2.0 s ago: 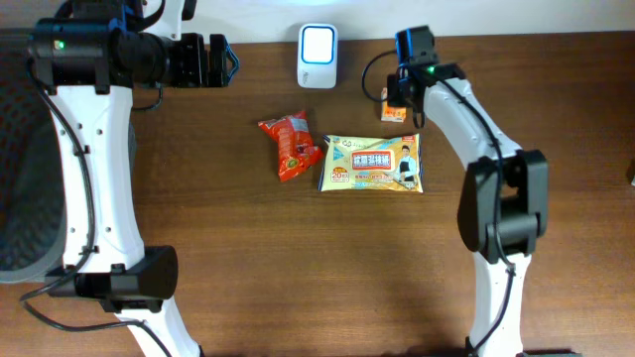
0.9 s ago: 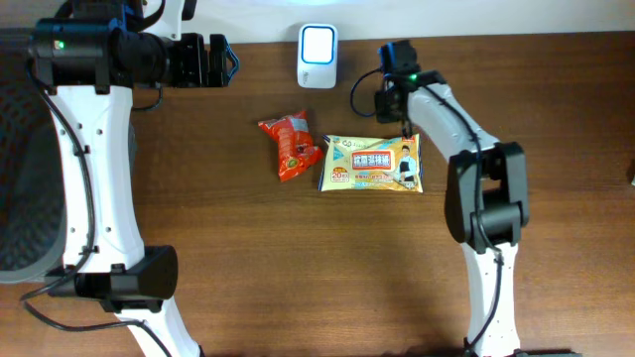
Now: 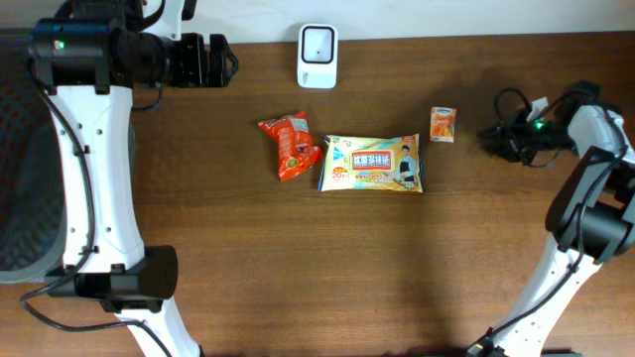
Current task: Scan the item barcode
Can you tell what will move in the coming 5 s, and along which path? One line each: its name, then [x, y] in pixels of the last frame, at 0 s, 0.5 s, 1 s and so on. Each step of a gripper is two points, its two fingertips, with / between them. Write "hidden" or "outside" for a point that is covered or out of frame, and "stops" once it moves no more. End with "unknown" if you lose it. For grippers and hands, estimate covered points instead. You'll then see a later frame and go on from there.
small orange packet: [443, 124] [443, 124] [425, 117] [361, 99] hidden hidden hidden hidden [624, 165] hidden [619, 165]
right gripper: [478, 134]/[483, 145] [437, 114]/[439, 123] [427, 117]/[428, 122] [363, 100]/[364, 105] [327, 49]/[329, 55] [318, 46]/[320, 52] outside outside outside [440, 125]/[441, 135] [398, 152]/[398, 166]

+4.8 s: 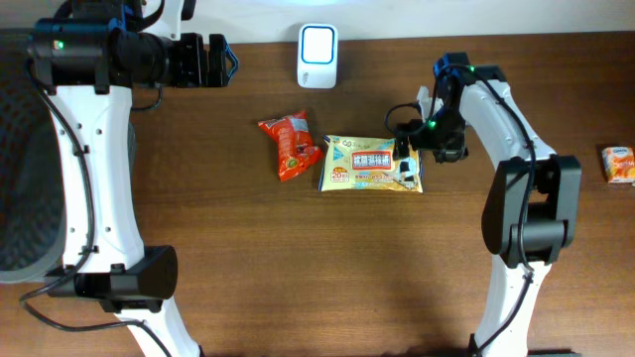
yellow wipes pack: [371, 164] [374, 157] [415, 132] [354, 146] [355, 146] [361, 150] stops
right gripper: [401, 141]/[402, 159] [405, 153]/[405, 161] [419, 118]/[427, 126] [340, 137]/[353, 151] [377, 105]/[380, 118] [389, 120]/[392, 132] [385, 109]/[388, 119] [376, 114]/[381, 123] [374, 100]/[379, 110] [375, 92]/[378, 101] [372, 95]/[375, 104]

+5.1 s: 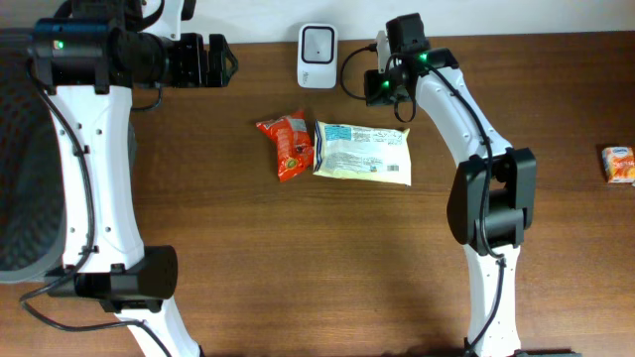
yellow wipes pack: [362, 153] [359, 180] [355, 191] [387, 154] [448, 123] [434, 136] [420, 138] [396, 117] [356, 83] [316, 48] [421, 80]
right gripper: [371, 95]/[374, 104] [371, 155]/[393, 158] [366, 176]/[382, 184] [391, 141]/[398, 152] [432, 108]/[440, 114] [389, 130]/[401, 132] [394, 129]/[399, 136] [390, 106]/[390, 117] [353, 79]/[355, 88] [316, 51]/[320, 59] [429, 73]/[433, 80]

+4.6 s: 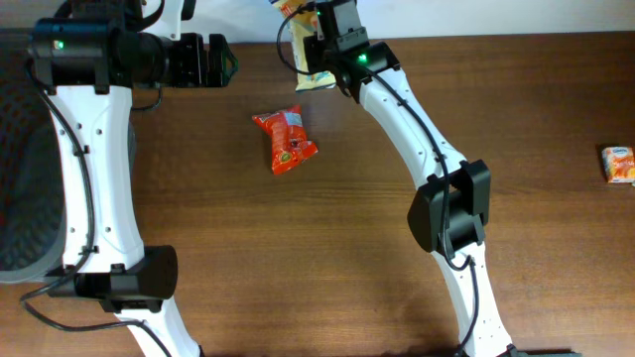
yellow wipes pack: [311, 44] [438, 86] [565, 127] [590, 133] stops
red snack bag: [286, 139] [286, 139] [286, 139] [286, 139] [286, 140] [287, 146] [326, 160] [336, 168] [342, 162] [344, 163] [423, 138]
right gripper: [312, 48]/[316, 56] [447, 76]/[451, 84] [582, 105]/[587, 112] [478, 103]/[481, 109] [334, 104]/[337, 110] [291, 134]/[304, 139] [322, 145]/[333, 149] [317, 163]/[331, 166] [349, 146]/[351, 155] [359, 149]/[358, 159] [421, 124]/[427, 129]

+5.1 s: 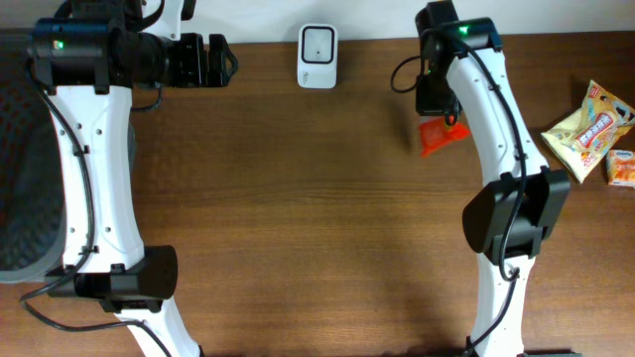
red snack bag: [443, 131] [386, 143] [352, 151] [346, 131] [340, 111] [342, 68] [436, 74] [581, 142] stops
right gripper: [437, 117]/[444, 121] [350, 137]/[363, 137] [344, 104]/[345, 116] [339, 104]/[343, 113] [333, 104]/[340, 109] [335, 64]/[340, 69] [433, 67]/[438, 73] [584, 129]/[591, 137] [573, 120]/[584, 134] [501, 238]/[502, 262] [501, 245]/[503, 274]

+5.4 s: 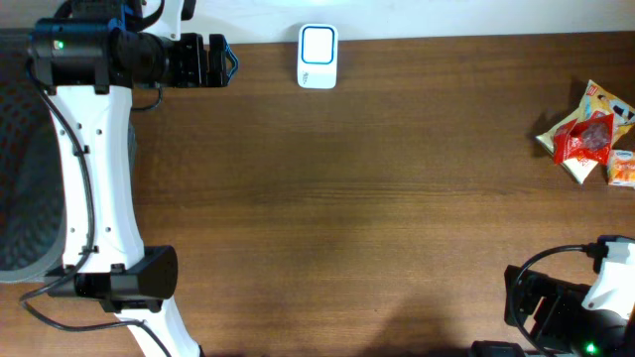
left gripper: [237, 62]/[237, 67] [237, 62]/[237, 67] [237, 62]/[237, 67] [237, 62]/[237, 67] [237, 62]/[237, 67] [237, 62]/[237, 67] [237, 62]/[237, 67] [236, 67]/[236, 73] [234, 72]/[234, 78] [229, 169]/[253, 204] [183, 215]/[242, 232]
right gripper: [511, 275]/[511, 317] [509, 295]/[531, 322] [484, 270]/[558, 260] [471, 237]/[540, 231] [457, 204]/[522, 201] [453, 209]/[515, 206] [449, 214]/[509, 210] stops

